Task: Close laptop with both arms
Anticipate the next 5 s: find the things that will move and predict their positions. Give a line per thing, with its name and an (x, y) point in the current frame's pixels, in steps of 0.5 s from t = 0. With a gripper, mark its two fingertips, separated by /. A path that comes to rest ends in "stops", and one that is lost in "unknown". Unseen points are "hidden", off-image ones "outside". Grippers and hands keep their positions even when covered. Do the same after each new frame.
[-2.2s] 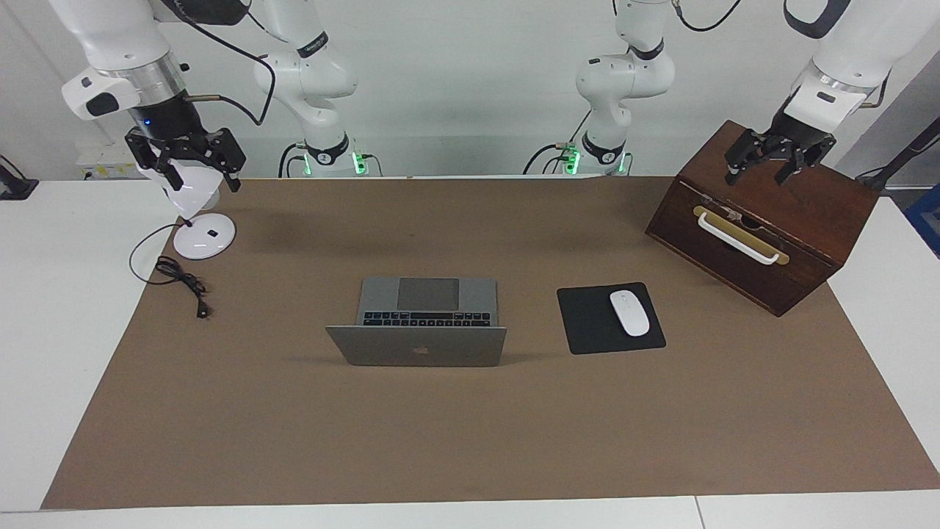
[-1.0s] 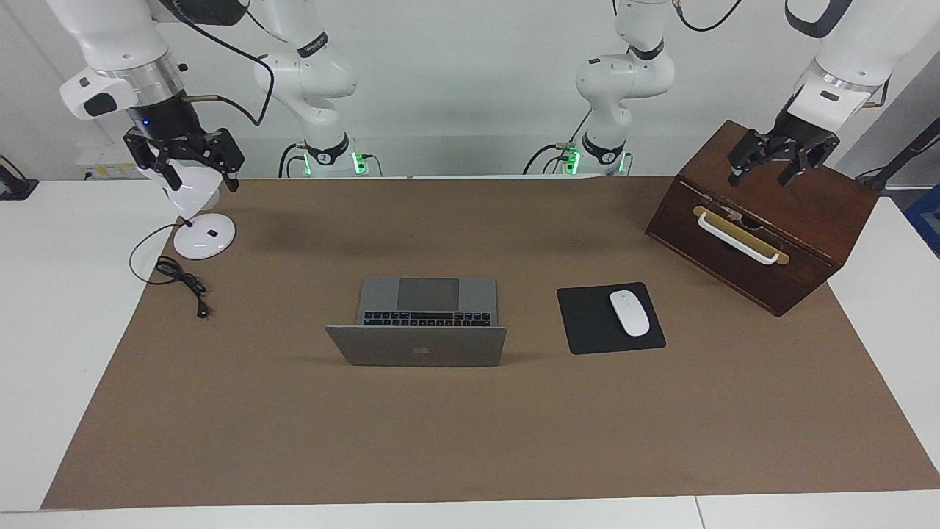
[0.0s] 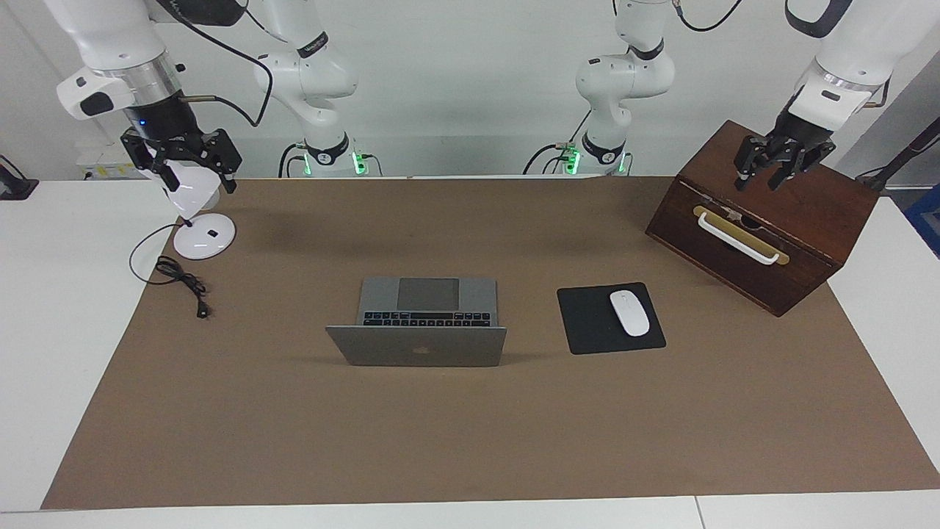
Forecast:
robot's left gripper: (741, 185)/(774, 184) (756, 187)/(756, 187) (760, 191)/(760, 191) (753, 215)/(754, 215) (714, 235)/(714, 235) (677, 240)/(678, 240) (640, 246)/(641, 246) (606, 251)/(606, 251) (572, 265)/(572, 265) (543, 280)/(543, 280) (525, 286)/(526, 286)
robot's right gripper: (177, 189)/(230, 191) (175, 198)/(228, 200) (173, 200)/(226, 202) (173, 200)/(226, 202) (163, 199)/(217, 201) (145, 215)/(199, 218) (138, 262)/(166, 262) (141, 312)/(141, 312) (190, 370)/(191, 370) (299, 387)/(299, 387) (387, 366)/(387, 366)

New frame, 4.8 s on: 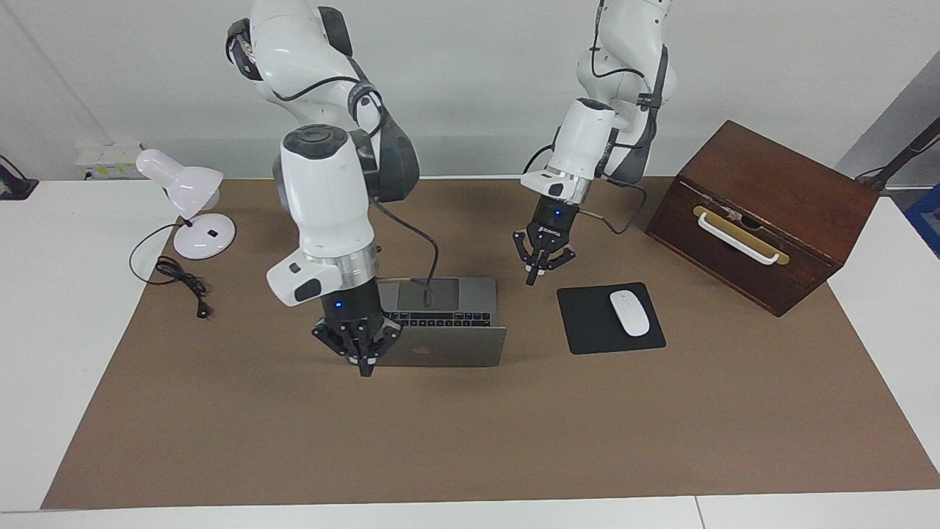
robot's left gripper: (531, 285)/(531, 285) (513, 290)/(513, 290) (500, 301)/(501, 301) (492, 304)/(492, 304) stops
robot's right gripper: (363, 374)/(364, 374) (384, 370)/(385, 370) (386, 356)/(387, 356) (377, 335)/(377, 335) (377, 334)/(378, 334) (370, 335)/(371, 336) stops

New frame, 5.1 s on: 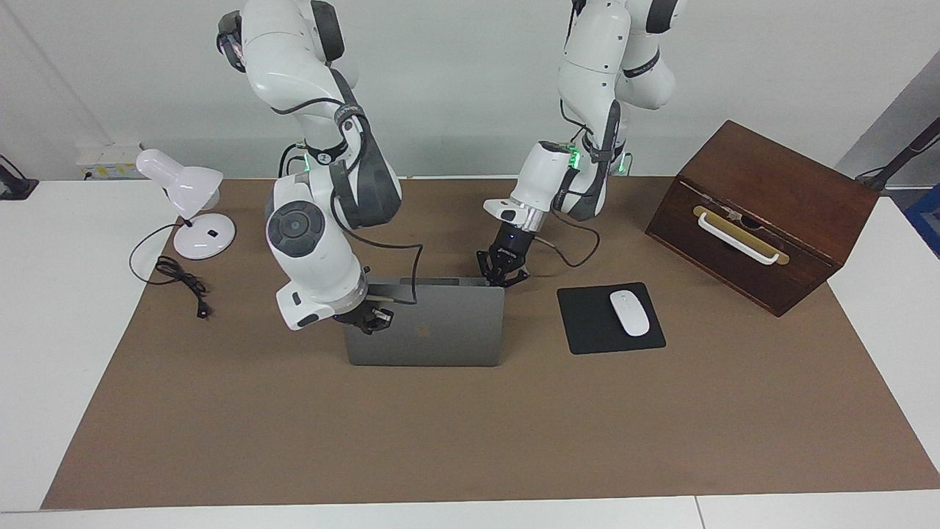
robot's left gripper: (488, 300)/(489, 300) (488, 300)/(489, 300) (488, 300)/(489, 300) (488, 300)/(489, 300) (488, 300)/(489, 300) (488, 300)/(489, 300) (488, 300)/(489, 300) (490, 300)/(491, 300) (503, 296)/(503, 296) (524, 273)/(524, 273) (541, 259)/(542, 260)
robot's right gripper: (369, 331)/(369, 331) (374, 344)/(375, 344) (377, 345)/(377, 345) (377, 344)/(378, 344) (378, 344)/(378, 344) (371, 346)/(372, 346) (293, 347)/(327, 350) (195, 335)/(252, 333) (184, 271)/(243, 269) (163, 212)/(223, 213) (178, 207)/(230, 209)

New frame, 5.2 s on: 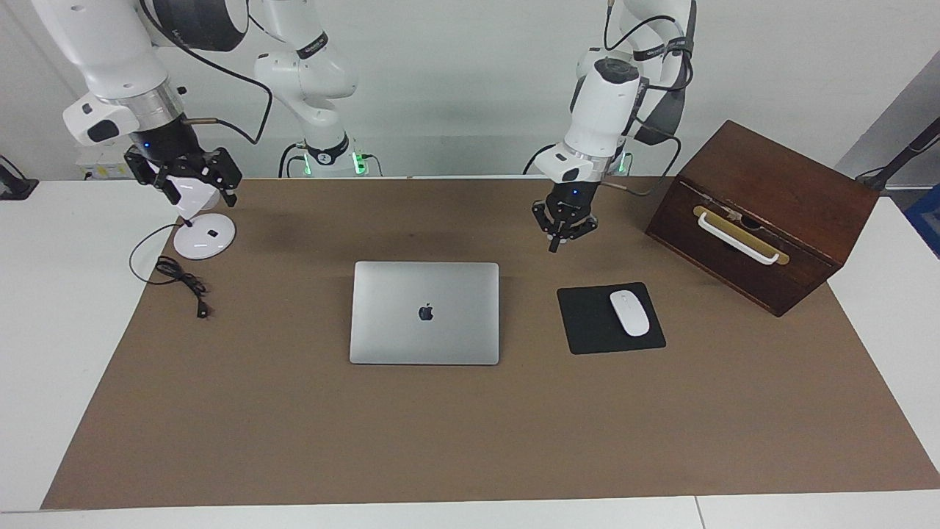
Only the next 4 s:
robot's left gripper: (555, 249)/(556, 249) (592, 225)/(599, 227) (626, 205)/(671, 212) (679, 194)/(726, 197) (712, 181)/(759, 181) (720, 184)/(768, 184) (713, 188)/(759, 187) stops

